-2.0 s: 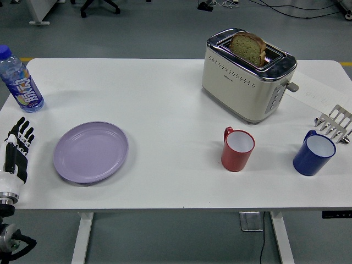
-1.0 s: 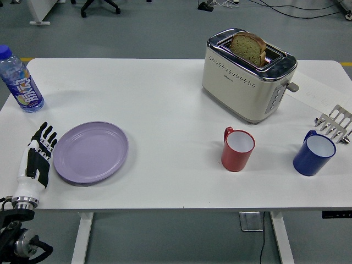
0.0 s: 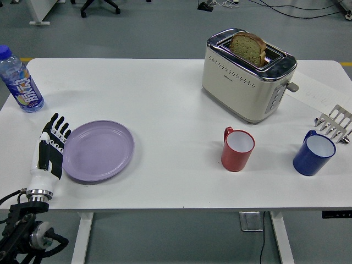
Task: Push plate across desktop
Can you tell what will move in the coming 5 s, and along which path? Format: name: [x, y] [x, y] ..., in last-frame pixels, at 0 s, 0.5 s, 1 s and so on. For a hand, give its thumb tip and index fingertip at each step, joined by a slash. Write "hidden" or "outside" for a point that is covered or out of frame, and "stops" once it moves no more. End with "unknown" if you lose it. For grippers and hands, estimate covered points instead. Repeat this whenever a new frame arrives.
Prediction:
purple plate: [97, 151] [97, 151] [97, 151] [101, 151] [113, 151] [126, 153] [137, 155] [146, 157] [154, 159] [163, 163] [172, 169]
black and white robot hand: [49, 123]/[57, 114] [53, 118]/[62, 108] [41, 119]/[48, 110] [51, 126]/[59, 117] [64, 126]/[73, 117] [78, 125]/[87, 117] [89, 125]/[99, 116] [98, 125]/[109, 116] [107, 128]/[119, 119] [116, 130]/[129, 123] [126, 133]/[139, 126]

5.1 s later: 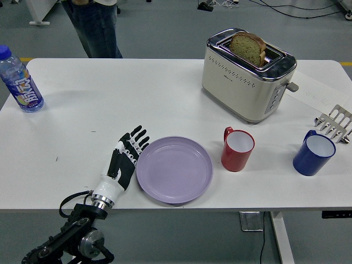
black and white robot hand: [128, 134]/[141, 127] [104, 124]/[117, 116] [49, 111]/[61, 102] [11, 106]/[27, 98] [0, 113]/[18, 105] [0, 115]/[20, 110] [0, 115]/[19, 110] stops

